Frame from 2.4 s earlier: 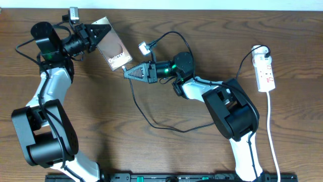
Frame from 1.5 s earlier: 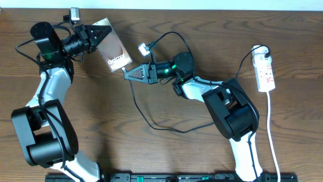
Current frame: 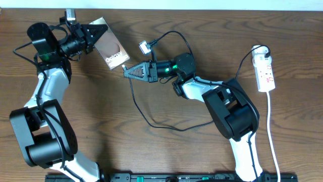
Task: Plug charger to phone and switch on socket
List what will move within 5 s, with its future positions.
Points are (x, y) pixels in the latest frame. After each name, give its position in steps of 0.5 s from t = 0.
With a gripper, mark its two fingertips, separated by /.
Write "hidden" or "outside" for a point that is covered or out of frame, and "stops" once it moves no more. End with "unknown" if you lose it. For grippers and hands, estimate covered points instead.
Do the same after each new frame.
Galaxy smartphone: (109, 43) (111, 44) (113, 44) (116, 45) (111, 45) (111, 45) (113, 45) (114, 46) (114, 46) (115, 47) (112, 49)
robot's left gripper: (106, 28)/(106, 27) (108, 28)/(108, 28) (111, 28)/(111, 28) (114, 29)/(114, 29) (106, 28)/(106, 28) (110, 29)/(110, 28) (112, 29)/(112, 29) (114, 30)/(114, 29) (115, 31)/(115, 31) (115, 31)/(115, 31) (118, 34)/(118, 34)

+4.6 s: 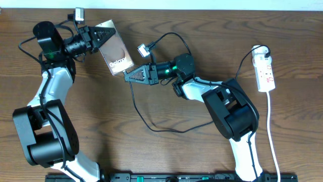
Galaxy smartphone: (115, 47) (111, 49) (107, 51) (104, 53) (120, 72) (127, 92) (129, 99) (129, 101) (128, 103) (126, 107) (126, 107)
black charger cable: (203, 125) (202, 125) (200, 124) (198, 124) (209, 135) (215, 144) (216, 148) stops
robot's left gripper: (115, 31)/(115, 31) (116, 34)/(116, 33) (105, 36)/(105, 36) (105, 37)/(105, 36) (121, 58)/(121, 58) (127, 81)/(127, 81) (127, 89)/(128, 88) (127, 92)/(129, 90) (126, 93)/(133, 86) (123, 97)/(132, 89) (120, 100)/(130, 91)
robot's right gripper: (126, 77)/(126, 77) (129, 73)/(128, 69) (146, 57)/(148, 62) (167, 59)/(181, 66) (195, 60)/(218, 67) (198, 62)/(221, 69) stops

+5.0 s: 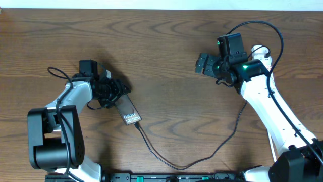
robot's left gripper: (120, 100)/(130, 91) (118, 103)/(128, 94) (117, 104)/(128, 95) (117, 103)/(129, 93) (110, 92)/(126, 82) (102, 75)/(122, 72) (65, 58)/(94, 56) (56, 57)/(86, 53) (59, 64)/(88, 59) (60, 66)/(89, 60) (60, 66)/(89, 60)
robot's right gripper: (198, 63)/(221, 70) (198, 63)/(221, 70) (198, 63)/(221, 70) (198, 63)/(221, 70) (198, 63)/(221, 70) (200, 67)/(224, 73) (202, 70)/(226, 76) (205, 66)/(227, 74) (263, 60)/(281, 73) (269, 67)/(289, 72) (258, 63)/(276, 67)

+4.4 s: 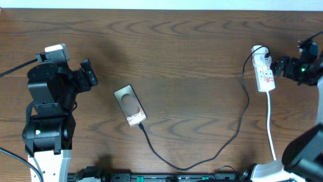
robot's left gripper: (60, 65)/(89, 60) (60, 66)/(89, 60) (61, 66)/(89, 60) (62, 66)/(90, 60) (62, 66)/(90, 60) (62, 66)/(90, 60) (62, 66)/(90, 60) (60, 66)/(89, 60) (64, 78)/(93, 71) (66, 87)/(95, 80) (66, 87)/(95, 80)
robot's right gripper: (272, 66)/(294, 72) (259, 64)/(277, 68) (257, 61)/(273, 65) (253, 61)/(269, 65) (253, 60)/(270, 64) (252, 60)/(267, 64) (252, 59)/(268, 65) (271, 62)/(289, 70) (288, 55)/(314, 66) stops

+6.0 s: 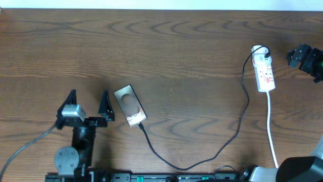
robot's left gripper: (76, 90)/(105, 91) (86, 99)/(112, 100) (88, 103)/(113, 103) stops
robot's right gripper: (289, 55)/(314, 66) (289, 55)/(314, 66) (289, 55)/(314, 66) (289, 55)/(314, 66) (289, 55)/(314, 66) (286, 40)/(316, 47) (243, 70)/(274, 64) (232, 102)/(260, 98) (231, 106)/(258, 101) stops

